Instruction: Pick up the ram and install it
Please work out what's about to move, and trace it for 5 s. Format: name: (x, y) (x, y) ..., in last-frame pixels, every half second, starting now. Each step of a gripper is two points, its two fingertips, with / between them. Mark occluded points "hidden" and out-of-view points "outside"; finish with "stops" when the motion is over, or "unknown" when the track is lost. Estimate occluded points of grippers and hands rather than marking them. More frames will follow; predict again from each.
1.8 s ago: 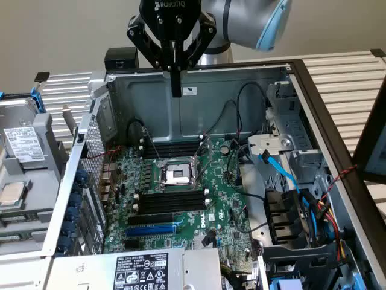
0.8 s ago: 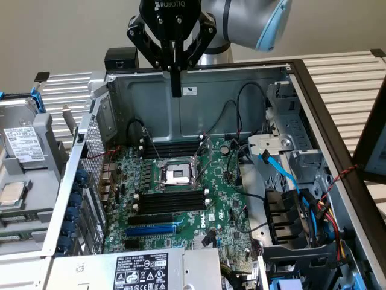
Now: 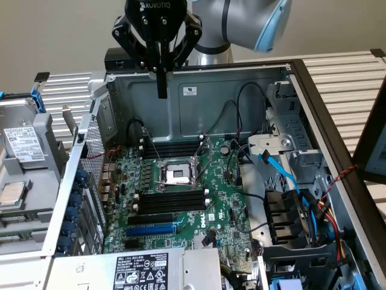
black Robotiq gripper: (160, 98)/(165, 98) (144, 100)/(149, 100) (128, 101)/(133, 101) (112, 103)/(116, 103) (96, 105)/(100, 104) (80, 106)/(84, 106) (64, 108)/(68, 107) (48, 110)/(52, 109) (32, 112)/(37, 112) (16, 114)/(21, 114) (3, 116)/(8, 115)

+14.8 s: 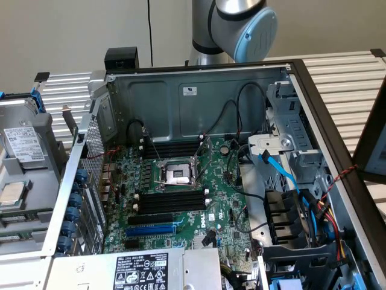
black Robotiq gripper: outside outside outside outside outside (0, 195)/(6, 183) (2, 199)/(10, 187) (4, 199)/(14, 187) (7, 198)/(16, 185) (11, 202)/(19, 190) (14, 207)/(22, 194)

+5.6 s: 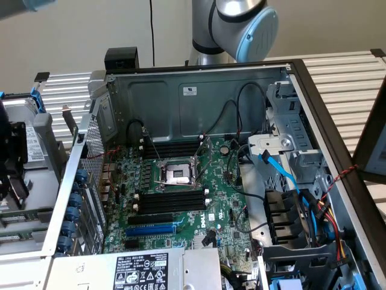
black Robotiq gripper: (16, 210)/(25, 197) (19, 212)/(26, 199) (20, 215)/(27, 202) (19, 220)/(26, 206) (19, 224)/(26, 210) (21, 229)/(27, 215) (21, 233)/(27, 219) (22, 236)/(28, 222) (23, 238)/(28, 224) stops

